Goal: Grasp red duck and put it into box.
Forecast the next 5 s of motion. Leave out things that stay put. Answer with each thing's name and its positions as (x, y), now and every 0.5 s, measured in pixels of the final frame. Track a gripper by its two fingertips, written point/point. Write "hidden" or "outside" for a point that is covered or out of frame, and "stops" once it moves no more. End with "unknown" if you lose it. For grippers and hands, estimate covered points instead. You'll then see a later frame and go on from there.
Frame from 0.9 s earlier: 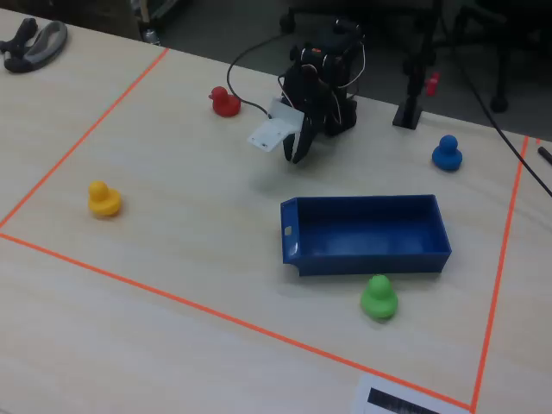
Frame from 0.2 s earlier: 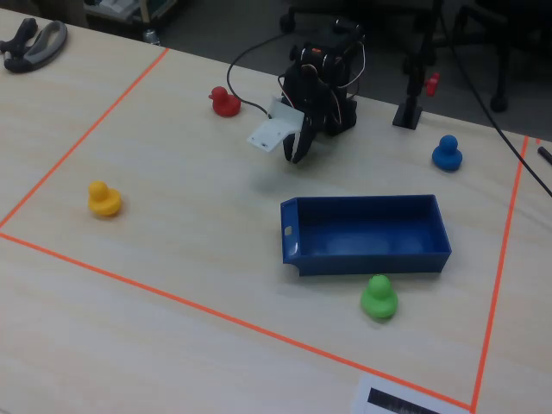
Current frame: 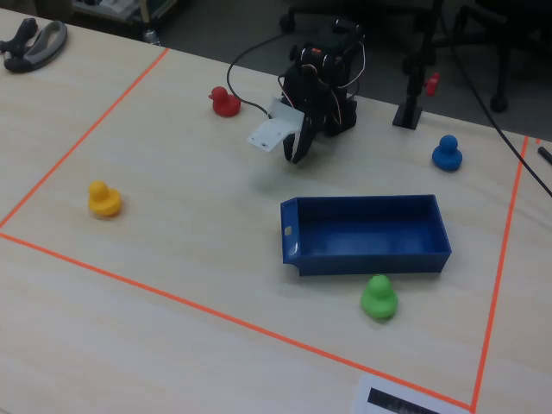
red duck: (225, 103) (225, 103) (225, 103) (225, 103) (225, 103) (225, 103) (225, 103) (225, 103) (225, 103) (222, 102) (218, 90)
gripper: (291, 162)/(292, 163) (291, 162)/(292, 163) (291, 162)/(292, 163) (291, 162)/(291, 162) (242, 107)/(258, 121) (185, 57)/(189, 79) (181, 60)/(182, 83) (210, 72)/(211, 93) (219, 87)/(220, 108) (220, 98)/(221, 119) (217, 99)/(218, 103)

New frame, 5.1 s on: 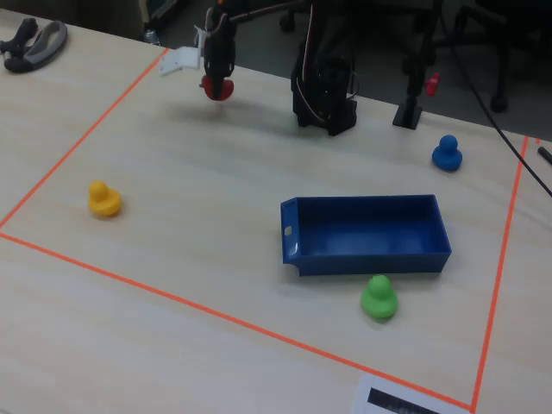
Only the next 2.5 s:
red duck: (217, 87) (280, 127) (334, 174) (352, 223) (353, 234) (353, 235)
gripper: (214, 94)/(214, 97) (247, 126)/(248, 129) (336, 186)/(339, 188) (343, 217)/(363, 227) (286, 117)/(288, 117) (279, 145)/(279, 145)

